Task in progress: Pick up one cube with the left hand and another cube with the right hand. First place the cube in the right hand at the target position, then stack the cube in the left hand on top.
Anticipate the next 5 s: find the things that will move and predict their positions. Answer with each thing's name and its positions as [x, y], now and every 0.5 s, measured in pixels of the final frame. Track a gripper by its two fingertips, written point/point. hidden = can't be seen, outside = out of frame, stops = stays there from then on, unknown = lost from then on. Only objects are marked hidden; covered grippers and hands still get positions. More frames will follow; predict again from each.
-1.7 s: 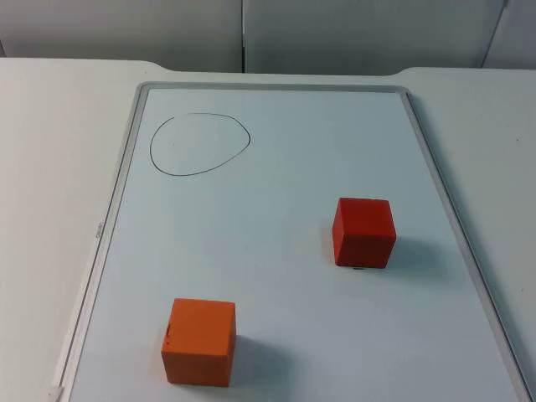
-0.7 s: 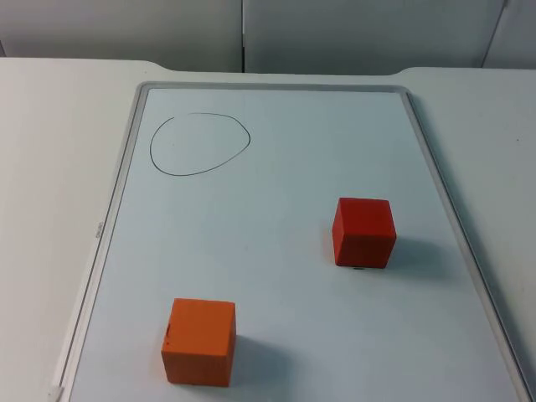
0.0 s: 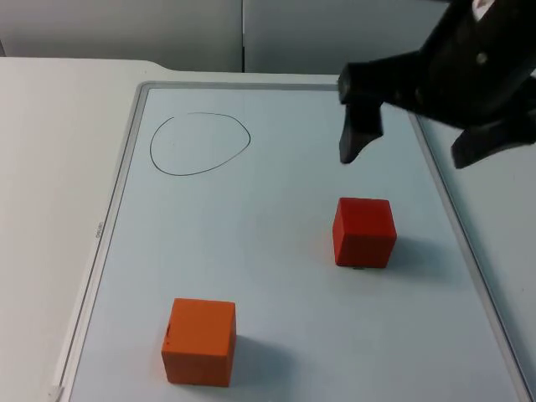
red cube: [363, 233] [377, 183] [391, 134] [402, 94] hidden hidden hidden hidden hidden hidden hidden
robot's left gripper: outside outside outside outside outside outside outside outside [18, 80]/[104, 65] [145, 249]/[237, 263] [164, 316]/[254, 331]
robot's right gripper: [354, 155]/[441, 159] [324, 231]/[404, 237] [342, 231]/[386, 233] outside outside stops

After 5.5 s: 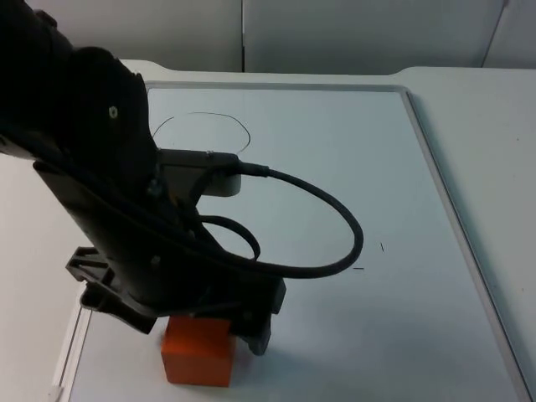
red cube: hidden hidden hidden [533, 4] [340, 61] [233, 110] [207, 128] [204, 128] stops
orange cube: [199, 343] [194, 327] [199, 186] [50, 12] [21, 24] [16, 29] [17, 30] [17, 30] [17, 30] [15, 30] [47, 30]
robot's left gripper: [167, 328]/[255, 345] [183, 339]/[232, 349] [191, 169]/[246, 180] outside outside outside outside outside outside outside outside
robot's right gripper: outside outside outside outside [300, 77]/[338, 61] [202, 110]/[233, 97] [187, 134]/[216, 121] [184, 132]/[213, 120] [185, 134]/[213, 121] [172, 126]/[218, 107] outside

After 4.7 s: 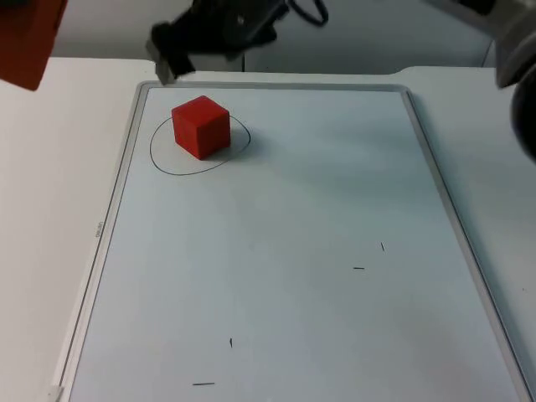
orange cube: [14, 30] [69, 29] [151, 56] [233, 83] [229, 85] [204, 91] [190, 86] [197, 90] [203, 94] stops
robot's left gripper: outside outside [154, 30]/[204, 55] [237, 55]/[272, 76] [218, 66]/[248, 80] [202, 77]/[230, 89] [188, 78]/[217, 88] [189, 91]/[218, 100] [188, 89]/[239, 102] [187, 35]/[243, 47] outside
robot's right gripper: [167, 71]/[216, 53] outside stops

